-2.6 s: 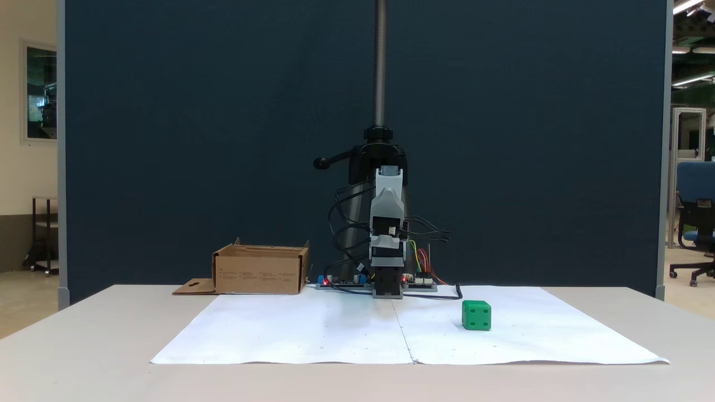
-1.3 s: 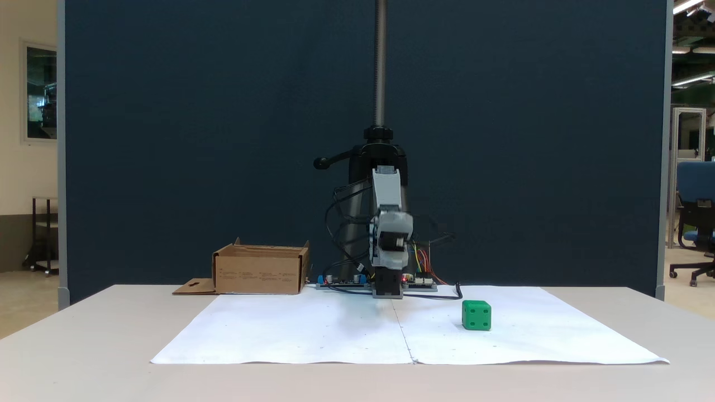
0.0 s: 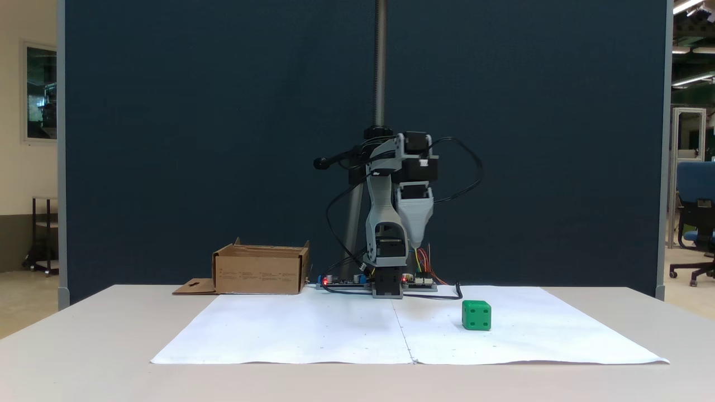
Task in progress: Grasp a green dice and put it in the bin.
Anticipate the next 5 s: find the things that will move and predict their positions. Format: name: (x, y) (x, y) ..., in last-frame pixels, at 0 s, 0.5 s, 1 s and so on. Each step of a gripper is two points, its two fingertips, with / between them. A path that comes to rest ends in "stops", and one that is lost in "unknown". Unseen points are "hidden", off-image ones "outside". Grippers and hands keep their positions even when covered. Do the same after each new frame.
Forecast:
grey robot gripper: (417, 243)/(414, 247) (448, 263)/(440, 263) (472, 281)/(460, 278) (466, 290)/(459, 288) (472, 301)/(464, 296) (475, 313)/(467, 307) (477, 324)/(470, 317) (479, 326)/(471, 319) (479, 329)/(471, 321) (477, 329)/(471, 322) (469, 322)/(466, 316)

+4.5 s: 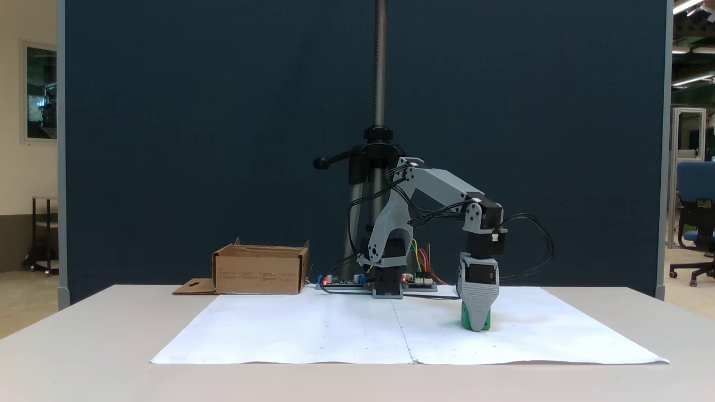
green dice: (476, 315) (469, 309) (409, 254) (320, 223) (271, 207) (266, 213) (265, 238) hidden hidden hidden hidden
grey robot gripper: (477, 329)/(471, 322) (469, 322)/(466, 316) (400, 260)/(418, 261) (303, 224)/(330, 235) (254, 205)/(280, 220) (251, 211)/(275, 224) (247, 239)/(274, 246) (235, 232)/(270, 242) (228, 189)/(258, 215) (299, 159)/(318, 201) (349, 174)/(359, 216)

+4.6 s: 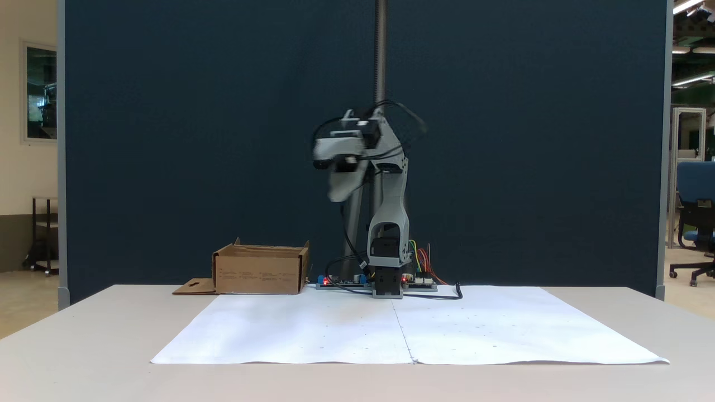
grey robot gripper: (317, 154)/(334, 199) (357, 179)/(365, 220) (398, 203)/(397, 241) (399, 220)/(397, 262) (398, 245)/(397, 294) (397, 221)/(397, 269) (397, 198)/(397, 244) (397, 180)/(397, 224) stops

